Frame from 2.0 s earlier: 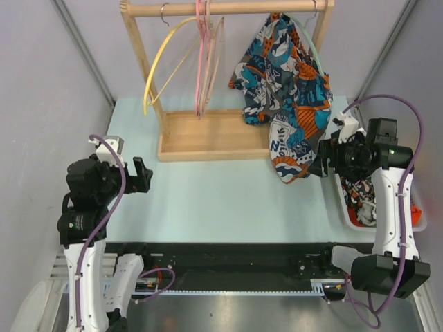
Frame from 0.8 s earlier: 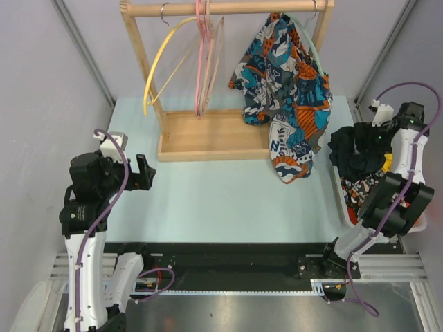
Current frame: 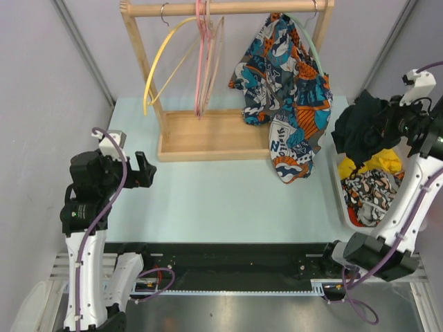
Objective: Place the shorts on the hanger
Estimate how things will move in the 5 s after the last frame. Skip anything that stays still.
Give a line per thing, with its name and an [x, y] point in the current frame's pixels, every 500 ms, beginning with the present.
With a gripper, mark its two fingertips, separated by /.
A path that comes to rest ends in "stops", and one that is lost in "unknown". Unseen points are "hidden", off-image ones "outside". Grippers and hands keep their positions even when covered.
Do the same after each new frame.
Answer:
dark shorts: [364, 129] [296, 162] [267, 184] [248, 198] [244, 201] [244, 201] [242, 202] [225, 209] [220, 205] [219, 202] [225, 200]
blue and orange patterned shorts: [285, 93] [276, 87] [282, 93] [285, 98] [284, 99] stops
robot's left gripper: [129, 165]/[155, 167] [127, 156]/[154, 162] [147, 171]/[168, 192] [155, 179]/[170, 202] [195, 187]/[197, 213] [237, 181]/[242, 196] [234, 178]/[234, 178] [204, 180]/[204, 180] [206, 160]/[206, 160] [199, 159]/[199, 159] [198, 177]/[207, 192]
robot's right gripper: [372, 119]/[372, 119] [311, 150]/[311, 150] [275, 174]/[275, 174] [230, 195]/[239, 178] [275, 177]/[288, 167] [291, 178]/[305, 173] [292, 179]/[305, 172] [269, 186]/[277, 172] [243, 205]/[249, 187] [234, 192]/[234, 191] [253, 171]/[253, 171]

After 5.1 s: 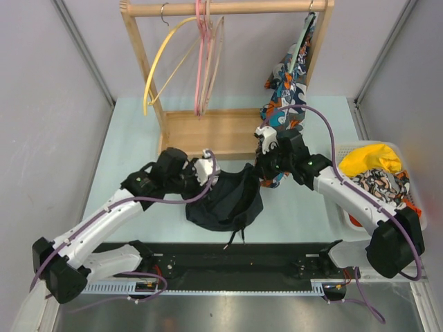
dark shorts: [226, 199] [226, 201] [226, 203] [226, 203] [226, 203] [225, 201] [221, 191] [218, 178] [218, 152] [221, 182] [223, 207]
robot's left gripper: [201, 182]/[209, 198] [194, 196]/[205, 210] [189, 189]/[201, 204] [183, 190]/[196, 204] [187, 189]/[202, 201] [189, 195]/[193, 199] [175, 168]/[175, 168] [162, 154]/[162, 154] [130, 122]/[130, 122] [151, 139]/[151, 140] [173, 187]/[174, 190]
robot's right gripper: [253, 172]/[253, 172] [255, 175]/[255, 175] [251, 181]/[251, 181] [252, 182]/[252, 182] [253, 181]/[253, 181] [258, 179]/[258, 179] [272, 174]/[272, 174] [276, 153]/[276, 153] [308, 101]/[308, 101] [282, 134]/[282, 134] [270, 176]/[270, 176]

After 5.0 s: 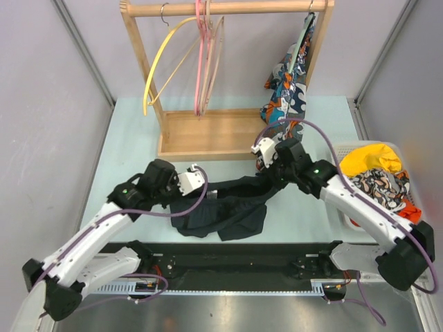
beige hanger: [212, 61] [212, 61] [212, 61] [212, 61] [212, 61] [212, 61] [212, 60] [218, 55] [221, 55] [229, 53] [232, 54]
robot's left gripper: [173, 189]/[174, 191] [174, 190]/[182, 205] [166, 155]/[183, 176] [151, 143]/[173, 161] [152, 145]/[173, 163] [154, 148]/[175, 165] [155, 149]/[176, 167] [155, 148]/[176, 166] [155, 147]/[177, 165] stops
robot's right gripper: [269, 179]/[269, 179] [259, 190]/[266, 182] [255, 155]/[269, 139] [220, 87]/[234, 84] [207, 72]/[217, 75] [201, 76]/[208, 79] [201, 74]/[206, 77] [213, 71]/[215, 73] [219, 67]/[220, 69] [231, 68]/[232, 70] [234, 70]/[235, 72]

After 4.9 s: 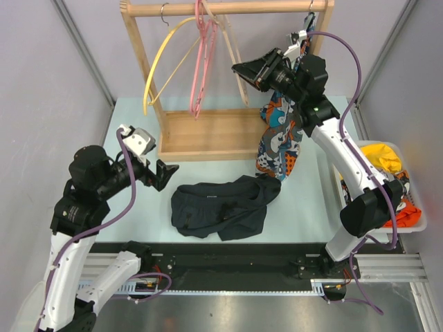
beige hanger: [232, 53] [231, 59] [222, 72] [217, 78] [229, 87] [249, 112] [257, 161] [246, 200] [229, 215] [223, 217] [221, 219]
robot's left gripper: [157, 146]/[179, 164] [158, 145]/[179, 164] [158, 147]/[179, 166] [158, 149]/[179, 167] [157, 151]/[179, 170] [162, 160]/[181, 180] [165, 179]/[181, 204] [172, 190]/[181, 217] [180, 197]/[182, 216] [174, 190]/[178, 208] [179, 207]/[179, 207]
robot's right gripper: [233, 67]/[235, 69] [228, 79]/[230, 80] [217, 90]/[220, 91] [213, 101]/[213, 101] [236, 111]/[236, 111] [250, 142]/[251, 142] [275, 191]/[275, 191] [272, 228]/[272, 228] [267, 238]/[267, 237] [262, 236]/[262, 235] [260, 235]/[260, 230]

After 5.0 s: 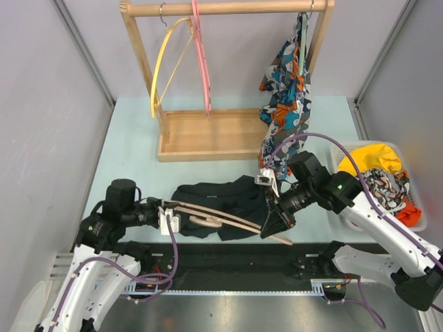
beige hanger: [221, 220] [221, 199] [218, 190] [223, 188] [233, 187] [255, 180] [259, 183] [258, 183] [254, 186] [252, 189] [252, 192]
robot's left gripper: [180, 206]/[180, 206] [180, 206]/[180, 206] [184, 201]/[184, 201] [191, 196]/[191, 196] [188, 187]/[191, 204] [182, 185]/[186, 200] [180, 184]/[183, 197] [182, 194]/[182, 194] [182, 198]/[182, 198] [184, 197]/[184, 200] [179, 190]/[179, 206]
robot's right gripper: [260, 235]/[260, 233] [252, 205]/[258, 177] [242, 202]/[242, 173] [225, 193]/[225, 183] [231, 185]/[231, 184] [250, 175]/[250, 174] [248, 175]/[248, 174] [246, 175]/[246, 174] [243, 178]/[243, 178] [241, 185]/[240, 184] [241, 188]/[241, 187]

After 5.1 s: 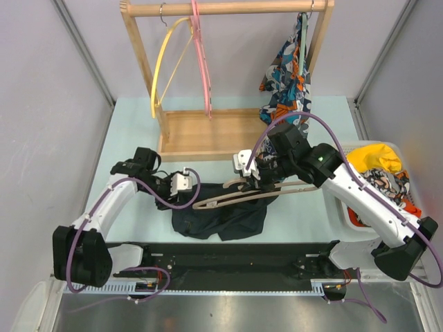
dark shorts: [224, 209] [224, 209] [224, 209] [223, 210] [222, 211] [217, 213] [214, 212] [212, 211] [209, 212] [212, 210] [215, 209]
beige hanger: [253, 194] [253, 194] [251, 190] [240, 192] [231, 193] [226, 191] [216, 181] [213, 171] [212, 168] [212, 170] [213, 178]
robot's left gripper: [181, 194]/[180, 208] [184, 191]/[185, 206] [186, 200]/[186, 200] [191, 191]/[191, 195] [179, 184]/[181, 205] [187, 194]/[188, 204] [184, 201]/[185, 203] [184, 195]/[185, 196] [182, 194]/[183, 195] [182, 194]/[183, 195] [177, 199]/[178, 200]
robot's right gripper: [241, 189]/[241, 189] [241, 190]/[241, 190] [239, 185]/[239, 184] [225, 191]/[225, 190] [215, 185]/[215, 184] [209, 186]/[209, 186] [233, 207]/[233, 187] [245, 239]/[243, 213] [249, 211]/[254, 196] [268, 191]/[268, 191] [279, 183]/[279, 183]

